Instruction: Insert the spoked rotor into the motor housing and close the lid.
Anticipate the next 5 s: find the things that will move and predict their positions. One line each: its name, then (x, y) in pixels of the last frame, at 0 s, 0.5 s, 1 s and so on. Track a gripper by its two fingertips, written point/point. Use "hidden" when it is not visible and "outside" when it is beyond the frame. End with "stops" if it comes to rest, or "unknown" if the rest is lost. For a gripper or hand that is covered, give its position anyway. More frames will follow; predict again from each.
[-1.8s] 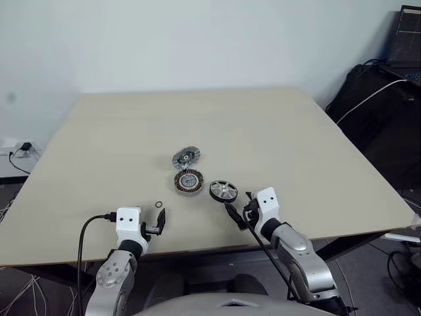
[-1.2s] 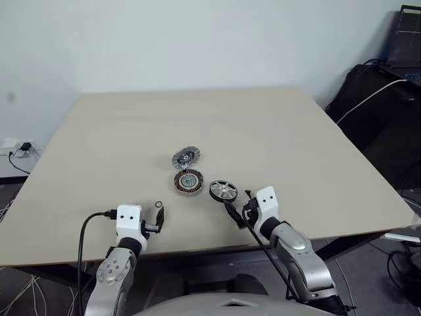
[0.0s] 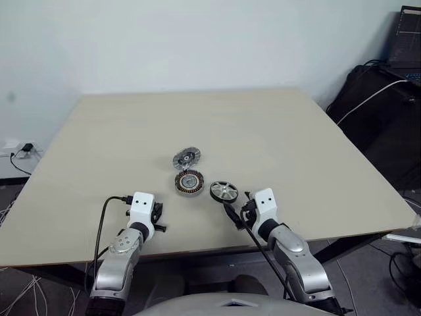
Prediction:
small metal ring: (159, 204) (163, 192) (185, 177) (188, 179) (189, 180) (189, 180) (188, 181) (184, 181) hidden hidden hidden
left gripper: (156, 204)/(162, 204) (160, 191)/(166, 192) (182, 175)/(187, 176) (185, 177)/(191, 178) (188, 176)/(194, 177) (172, 186)/(177, 187) (160, 196)/(165, 197) (163, 199)/(168, 200) (165, 201)/(169, 202) (165, 203)/(169, 203) (166, 204)/(170, 205)
right gripper: (223, 202)/(245, 192) (222, 201)/(244, 192) (220, 200)/(242, 190) (220, 200)/(243, 189) (224, 196)/(240, 188) (218, 186)/(224, 182) (202, 178)/(205, 176) (190, 177)/(192, 175) (183, 178)/(186, 176) (181, 178)/(183, 176) (178, 178)/(181, 176)

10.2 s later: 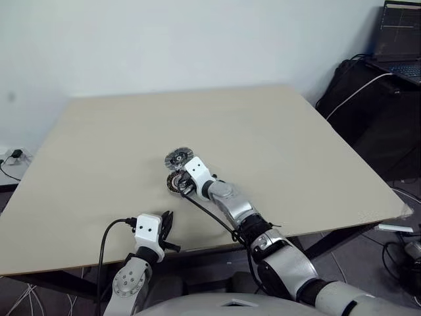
right gripper: (179, 178)/(182, 176) (173, 173)/(176, 171) (174, 177)/(176, 175) (175, 177)/(178, 175) (176, 175)/(179, 173) (171, 177)/(174, 175) (173, 176)/(175, 174) (175, 173)/(177, 171) stops

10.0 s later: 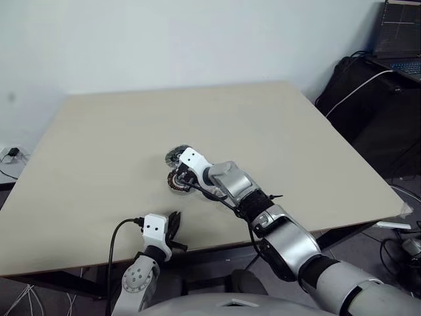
spoked rotor: (215, 191) (215, 191) (215, 191) (215, 191) (218, 190) (218, 190) (218, 190) (218, 190) (217, 189) (212, 188) (195, 181)
right gripper: (177, 171)/(180, 169) (175, 170)/(178, 168) (177, 169)/(179, 168) (178, 169)/(181, 167) (212, 174)/(214, 172) (236, 192)/(238, 189) (236, 187)/(237, 184) (229, 192)/(229, 189) (226, 194)/(225, 189) (224, 191)/(222, 187) (206, 183)/(205, 180)

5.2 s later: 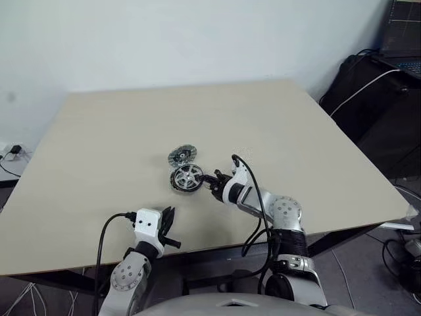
right gripper: (199, 180)/(198, 177) (193, 178)/(191, 175) (192, 179)/(190, 175) (194, 178)/(192, 174) (194, 175)/(193, 171) (194, 172)/(193, 168) (189, 169)/(190, 166) (179, 172)/(182, 170) (177, 172)/(180, 170) (181, 175)/(183, 173) (186, 179)/(188, 177)

